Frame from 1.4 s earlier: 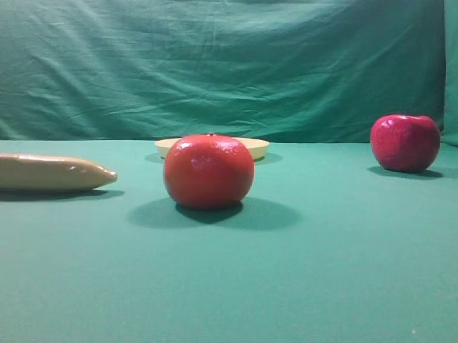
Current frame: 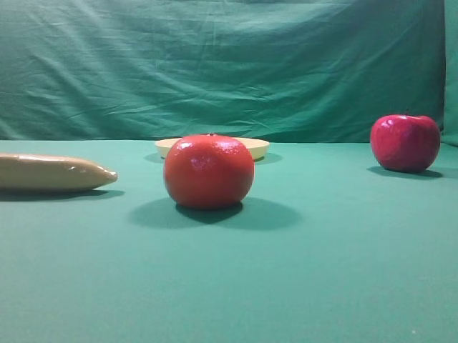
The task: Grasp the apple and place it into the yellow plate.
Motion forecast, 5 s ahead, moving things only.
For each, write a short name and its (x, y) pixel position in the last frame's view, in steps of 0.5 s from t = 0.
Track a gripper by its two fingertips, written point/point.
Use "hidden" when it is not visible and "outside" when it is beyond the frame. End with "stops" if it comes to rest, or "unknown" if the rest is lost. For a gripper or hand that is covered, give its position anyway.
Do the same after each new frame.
red apple: (405, 143) (405, 143) (405, 143) (405, 143) (405, 143) (405, 143) (393, 136) (343, 106) (293, 76) (256, 75) (234, 110)
black robot gripper: outside outside outside outside outside outside (357, 102)/(424, 104) (311, 85)/(372, 84) (264, 68)/(321, 64) (229, 73)/(282, 67) (207, 107)/(258, 102)

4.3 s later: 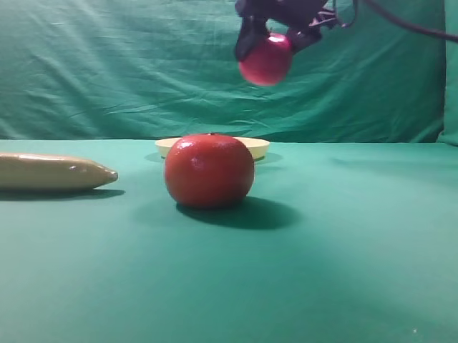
red apple: (266, 59) (244, 95) (222, 130) stops
black robot gripper: (238, 59)/(292, 52) (217, 92)/(268, 87) (195, 126)/(245, 121) (232, 12)/(258, 12) outside outside outside outside outside outside outside

